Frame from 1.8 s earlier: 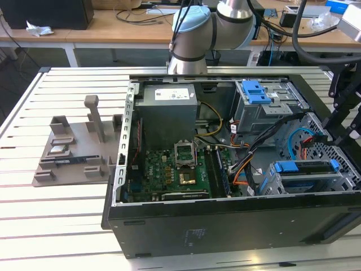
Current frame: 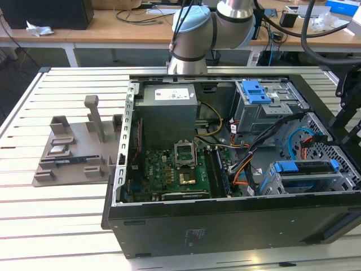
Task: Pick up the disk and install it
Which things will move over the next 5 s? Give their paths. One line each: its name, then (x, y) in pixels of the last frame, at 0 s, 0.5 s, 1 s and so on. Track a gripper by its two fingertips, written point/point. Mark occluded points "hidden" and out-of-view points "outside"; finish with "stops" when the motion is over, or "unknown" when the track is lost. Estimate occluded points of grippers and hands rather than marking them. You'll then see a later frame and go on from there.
gripper: (338, 128)/(350, 142) (340, 128)/(352, 142) (341, 127)/(353, 142) (343, 127)/(354, 142) (344, 127)/(356, 141) (345, 127)/(357, 141) (347, 127)/(359, 141) (348, 126)/(360, 141) stops

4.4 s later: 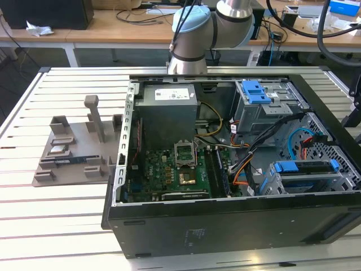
gripper: (350, 126)/outside (351, 126)/outside (351, 126)/outside (352, 126)/outside (352, 126)/outside (349, 127)/outside (335, 129)/(346, 142) (324, 129)/(334, 142) (321, 131)/(331, 144) (323, 134)/(329, 142) (325, 136)/(327, 139)

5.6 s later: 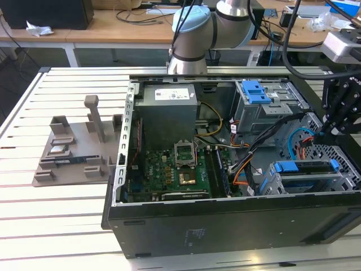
multicolored SATA power cable: (306, 144) (306, 145) (306, 147) (305, 148) (305, 148) (305, 149) (306, 151) (307, 152) stops
gripper: (325, 137)/(326, 139) (324, 139)/(326, 142) (324, 141)/(325, 144) (323, 143)/(325, 145) (323, 144)/(324, 147) (323, 146)/(325, 149) (324, 148)/(326, 151) (325, 151)/(327, 154) (326, 153)/(328, 156) (327, 155)/(329, 158) (327, 157)/(329, 160)

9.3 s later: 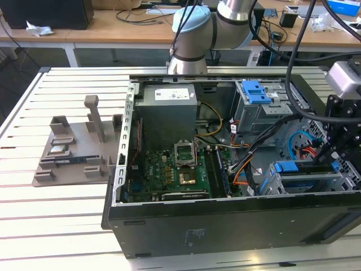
gripper: (324, 156)/(326, 159) (324, 156)/(326, 159) (323, 156)/(325, 159) (322, 158)/(324, 161) (322, 158)/(324, 162) (325, 152)/(329, 159) (333, 141)/(338, 147) (339, 137)/(340, 138) (347, 127)/(347, 128) (350, 123)/(350, 124) (350, 123)/(351, 124)

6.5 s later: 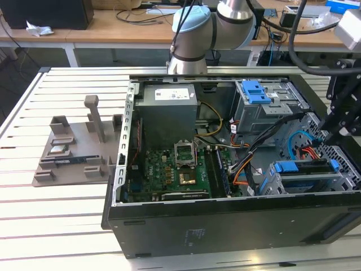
blue SATA data cable: (298, 139) (298, 139) (298, 139) (298, 139) (298, 140) (297, 142) (296, 143) (295, 145) stops
gripper: (329, 128)/(335, 138) (319, 136)/(324, 145) (317, 138)/(323, 147) (319, 141)/(320, 144) (318, 142)/(320, 145) (317, 144)/(318, 147) (314, 147)/(316, 150) (313, 150)/(314, 153) (313, 153)/(315, 155) (314, 155)/(316, 158) (314, 157)/(315, 160)

